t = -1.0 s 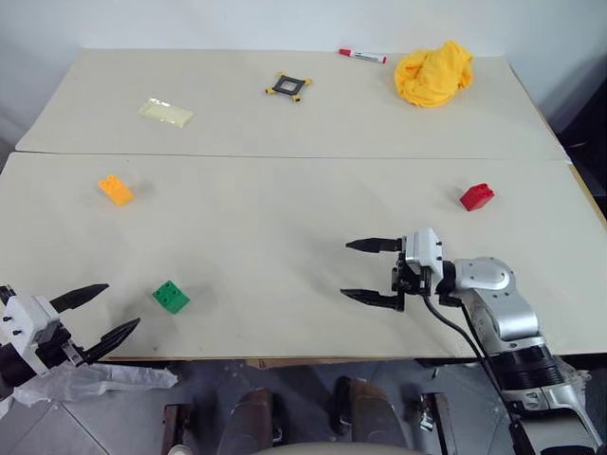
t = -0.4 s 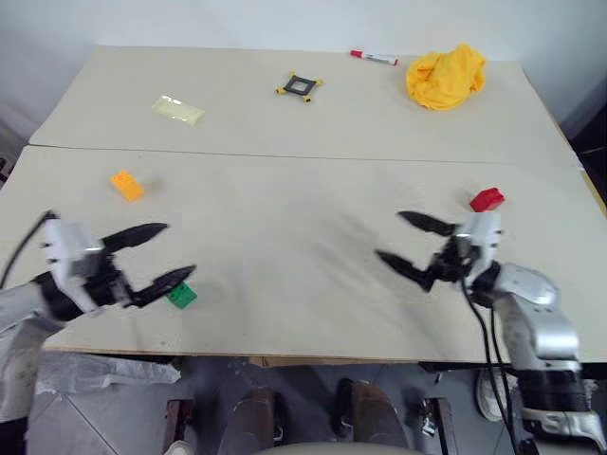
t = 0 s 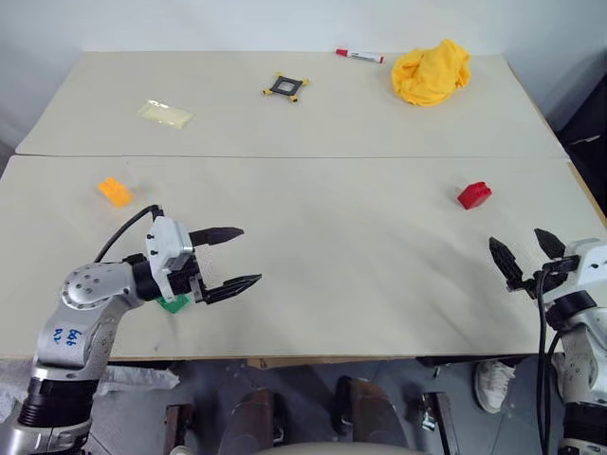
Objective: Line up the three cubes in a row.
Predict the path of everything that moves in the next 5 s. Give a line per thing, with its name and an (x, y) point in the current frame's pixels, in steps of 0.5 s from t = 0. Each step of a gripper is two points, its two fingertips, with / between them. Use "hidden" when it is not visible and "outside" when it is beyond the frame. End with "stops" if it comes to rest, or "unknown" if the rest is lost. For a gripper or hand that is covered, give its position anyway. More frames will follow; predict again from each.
red toy brick: (474, 195) (482, 196) (481, 197) (449, 202) (351, 222) (346, 229) (345, 231) (350, 232) (347, 231) (358, 232) (357, 231)
green toy brick: (171, 298) (177, 295) (177, 295) (175, 296) (172, 297) (171, 296) (171, 297) (175, 293) (182, 282) (236, 216) (286, 226)
orange toy brick: (115, 191) (123, 189) (123, 189) (120, 189) (117, 190) (116, 189) (116, 189) (123, 187) (119, 188) (137, 181) (134, 181)
left gripper: (245, 231)/(263, 276) (253, 237)/(267, 282) (255, 243)/(267, 290) (248, 246)/(260, 295) (225, 246)/(239, 293) (202, 235)/(222, 279) (84, 289)/(117, 318) (107, 302)/(137, 330) (173, 272)/(194, 294) (231, 204)/(244, 228) (285, 214)/(291, 235)
right gripper: (535, 228)/(490, 237) (502, 184)/(462, 196) (487, 187)/(456, 204) (454, 193)/(437, 205) (346, 208)/(345, 233) (336, 199)/(339, 237) (326, 218)/(335, 268) (334, 243)/(344, 294) (363, 256)/(371, 307) (382, 255)/(381, 303) (399, 258)/(389, 307)

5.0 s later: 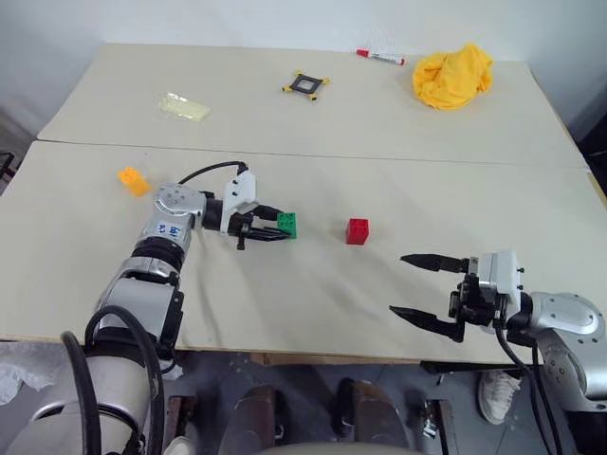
red toy brick: (357, 231) (358, 231) (344, 230) (349, 232) stops
green toy brick: (286, 226) (303, 226) (288, 227) (293, 227) stops
orange toy brick: (134, 181) (136, 180) (116, 189) (123, 185) (130, 182) (135, 180) (137, 176) (170, 171) (243, 227) stops
left gripper: (285, 214)/(291, 235) (302, 214)/(307, 237) (218, 190)/(236, 227) (165, 195)/(190, 212) (112, 201)/(144, 197) (112, 189)/(138, 177) (124, 177)/(144, 169) (158, 162)/(180, 162) (249, 214)/(254, 234) (250, 214)/(254, 235) (239, 209)/(245, 246)
right gripper: (399, 258)/(389, 307) (403, 258)/(387, 306) (368, 227)/(356, 276) (353, 220)/(340, 270) (337, 213)/(324, 264) (331, 210)/(317, 260) (332, 204)/(315, 253) (341, 191)/(321, 239) (376, 198)/(348, 245) (383, 209)/(353, 252) (381, 204)/(352, 249)

